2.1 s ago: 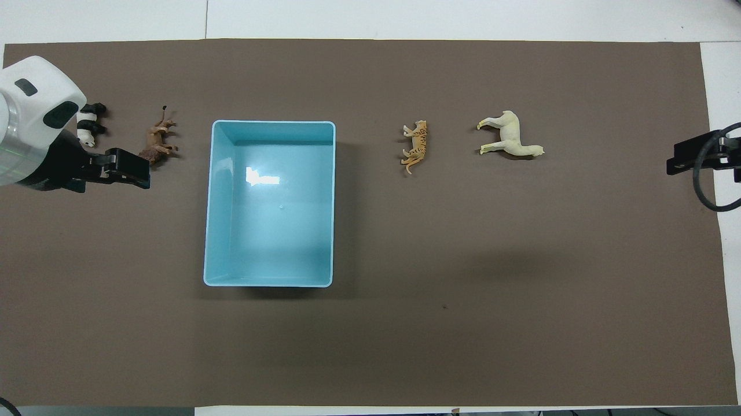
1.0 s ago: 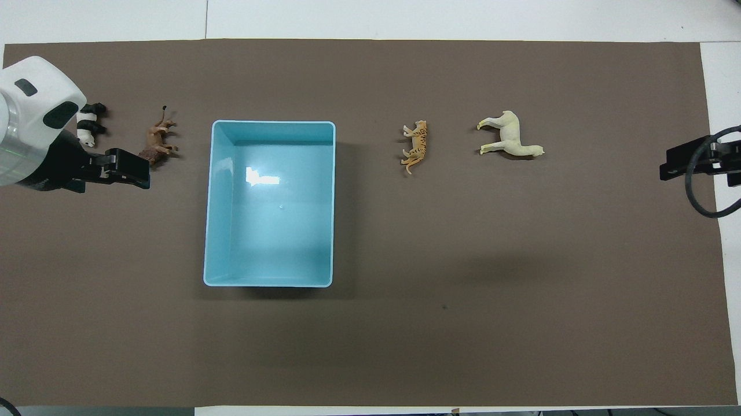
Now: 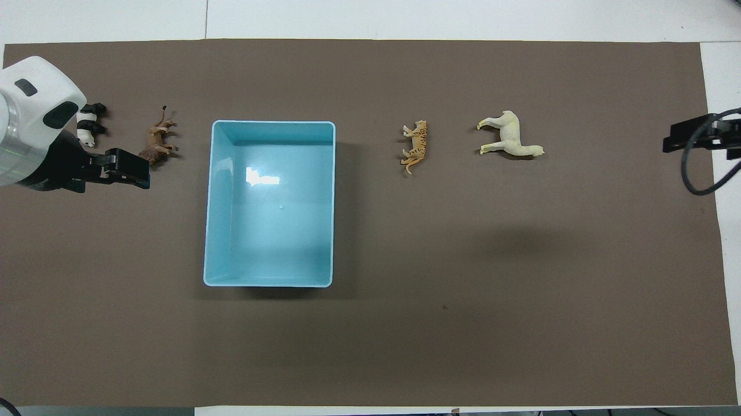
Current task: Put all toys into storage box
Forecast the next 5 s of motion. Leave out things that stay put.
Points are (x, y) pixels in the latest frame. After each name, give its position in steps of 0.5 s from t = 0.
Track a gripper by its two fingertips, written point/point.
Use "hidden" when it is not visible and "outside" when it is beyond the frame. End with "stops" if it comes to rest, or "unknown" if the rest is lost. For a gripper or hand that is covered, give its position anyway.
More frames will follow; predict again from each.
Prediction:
brown toy lion: (159, 142) (159, 142) (159, 142) (159, 142) (159, 142) (159, 142) (158, 142) (155, 143) (150, 147) (137, 128) (181, 128)
cream toy horse: (508, 135) (508, 135) (508, 135) (508, 135) (508, 135) (508, 135) (509, 133) (517, 124) (532, 104) (552, 102) (545, 99)
robot's left gripper: (143, 180)/(82, 184) (139, 183)/(79, 188) (123, 172)/(66, 181) (133, 154)/(83, 163) (147, 148)/(101, 154) (172, 148)/(132, 153) (176, 146)/(136, 151) (176, 148)/(138, 153) (171, 148)/(145, 151) (156, 126)/(126, 134) (273, 146)/(244, 161)
robot's right gripper: (706, 143)/(648, 137) (597, 122)/(551, 123) (554, 115)/(512, 116) (542, 116)/(501, 119) (534, 131)/(496, 137) (531, 130)/(493, 136) (524, 134)/(493, 138) (517, 127)/(500, 130) (539, 104)/(521, 106) (565, 99)/(544, 101) (554, 100)/(533, 102)

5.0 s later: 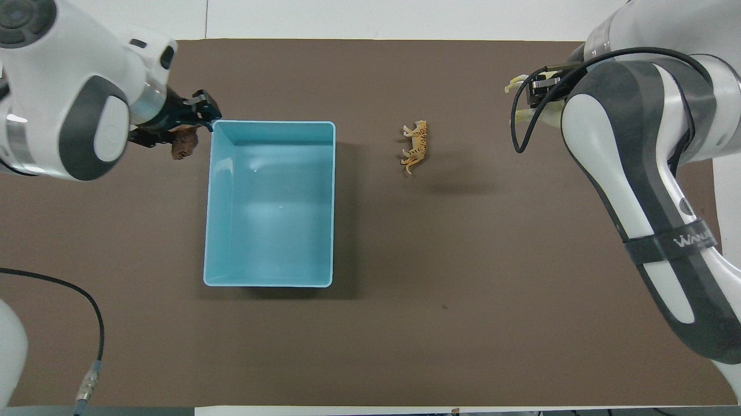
brown toy lion: (181, 128) (308, 209) (308, 209) (308, 209) hidden hidden (308, 209) stops
toy panda: hidden (89, 124) hidden (89, 124) (89, 124) (89, 125) (94, 124) (103, 116) (174, 132) (265, 182) (291, 201)
cream toy horse: (545, 99) (532, 100) (446, 120) hidden hidden (258, 213) stops
robot's left gripper: (273, 146)/(244, 161) (286, 161)/(246, 183) (138, 134)/(88, 143) (86, 122)/(38, 126) (93, 103)/(52, 111) (110, 118)/(70, 124) (109, 121)/(86, 124) (124, 113)/(101, 121) (207, 127)/(183, 140) (279, 186)/(252, 198) (260, 168)/(217, 189)
robot's right gripper: (554, 100)/(533, 102) (541, 103)/(520, 104) (416, 135)/(393, 135) (329, 160)/(309, 161) (297, 182)/(278, 184) (315, 190)/(269, 189) (415, 127)/(370, 114) (443, 121)/(401, 109) (441, 137)/(402, 132) (437, 140)/(398, 137) (427, 139)/(408, 138)

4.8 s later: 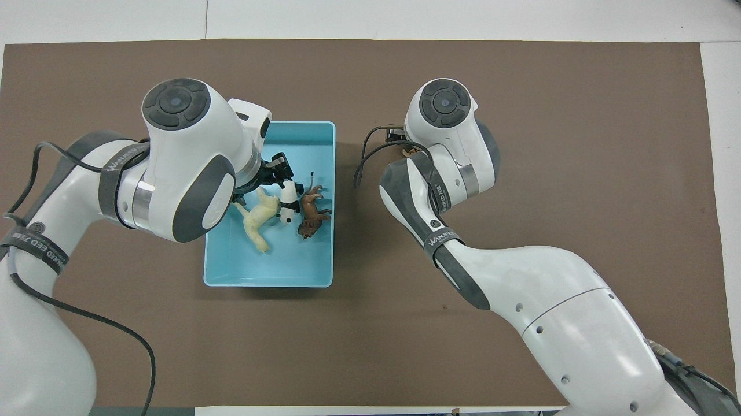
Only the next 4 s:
robot's left gripper: (271, 174)/(229, 194) (212, 166)/(162, 187) (134, 201)/(73, 212) (141, 217)/(81, 225) (146, 207)/(86, 209) (143, 209)/(84, 211) (140, 210)/(80, 211) (138, 197)/(78, 199) (137, 196)/(76, 198)
robot's right gripper: (433, 140)/(402, 138) (416, 141)/(410, 141) (317, 154)/(313, 154) (300, 181)/(274, 178) (385, 123)/(331, 113) (580, 65)/(527, 63) (678, 90)/(623, 87) (735, 150)/(675, 146) outside/(707, 176)

